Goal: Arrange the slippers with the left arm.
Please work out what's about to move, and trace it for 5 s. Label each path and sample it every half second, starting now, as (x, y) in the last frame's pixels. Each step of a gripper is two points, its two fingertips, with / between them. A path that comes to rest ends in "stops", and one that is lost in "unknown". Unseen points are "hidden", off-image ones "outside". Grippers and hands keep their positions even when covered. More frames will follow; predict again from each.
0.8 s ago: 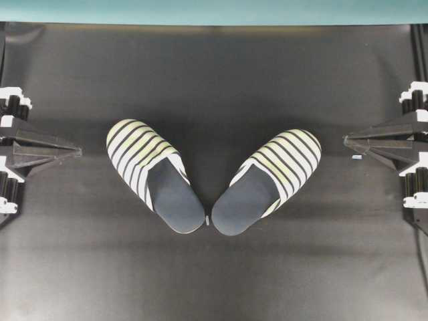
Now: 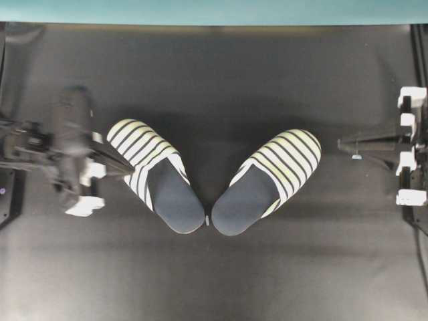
striped slipper: (154, 175) (154, 175) (154, 174) (154, 172) (158, 166) (169, 153) (173, 158) (175, 166) stops
robot's left gripper: (130, 162)/(130, 166) (158, 162)/(159, 166) (144, 132)/(163, 167) (140, 137)/(157, 169) (157, 145)/(159, 149) (172, 131)/(173, 135) (182, 137)/(183, 141) (180, 145)/(181, 149) (185, 141)/(187, 145) (178, 138)/(183, 152) (200, 116)/(208, 159)
robot's right gripper: (343, 147)/(343, 141) (350, 154)/(350, 148) (353, 155)/(353, 150) stops

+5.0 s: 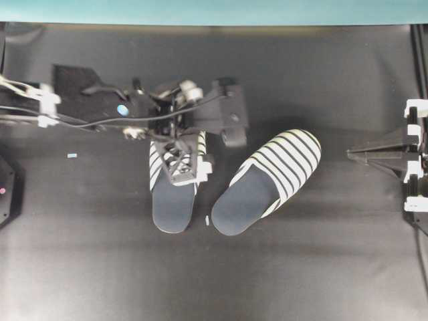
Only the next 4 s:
striped slipper: (267, 181) (267, 181) (268, 182) (265, 180) (249, 160) (239, 150) (236, 154) (234, 161) (232, 168)
robot's left gripper: (201, 115)/(209, 159) (276, 136)/(258, 177) (302, 155)/(281, 187) (288, 164)/(285, 167) (264, 123)/(263, 128) (253, 128)/(253, 133) (252, 142)/(252, 146) (245, 140)/(244, 153) (250, 131)/(245, 175)

